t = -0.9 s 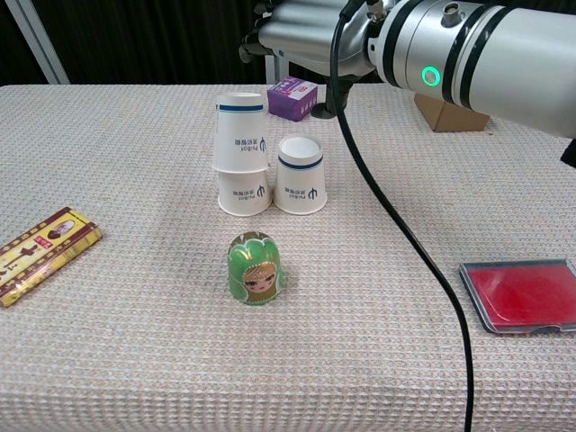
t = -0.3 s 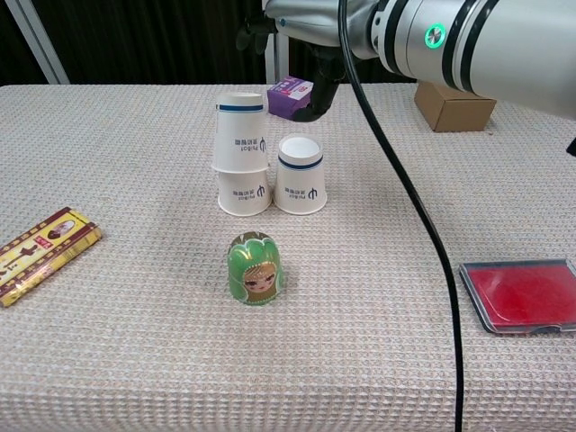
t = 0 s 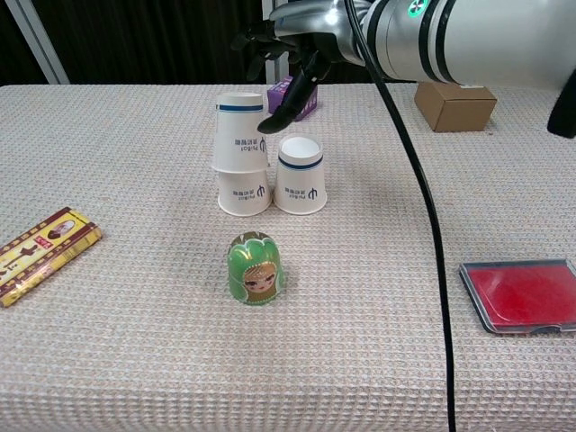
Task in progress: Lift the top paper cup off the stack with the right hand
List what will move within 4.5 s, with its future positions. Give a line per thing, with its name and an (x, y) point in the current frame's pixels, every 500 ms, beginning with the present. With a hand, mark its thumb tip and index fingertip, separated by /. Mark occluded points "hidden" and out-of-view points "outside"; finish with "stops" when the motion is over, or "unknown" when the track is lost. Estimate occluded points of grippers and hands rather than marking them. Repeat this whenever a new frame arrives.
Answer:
white paper cup with blue stripe: (240, 133) (240, 133) (240, 133) (240, 133) (241, 120) (249, 78) (272, 97) (277, 111) stops
black five-fingered robot hand: (260, 129)/(234, 47) (244, 115)/(221, 51) (251, 121)/(229, 79) (242, 128)/(222, 93) (241, 111)/(222, 79) (250, 71)/(225, 32) (274, 94)/(245, 58) (279, 109)/(249, 74) (277, 112)/(244, 76) (290, 100)/(245, 42)

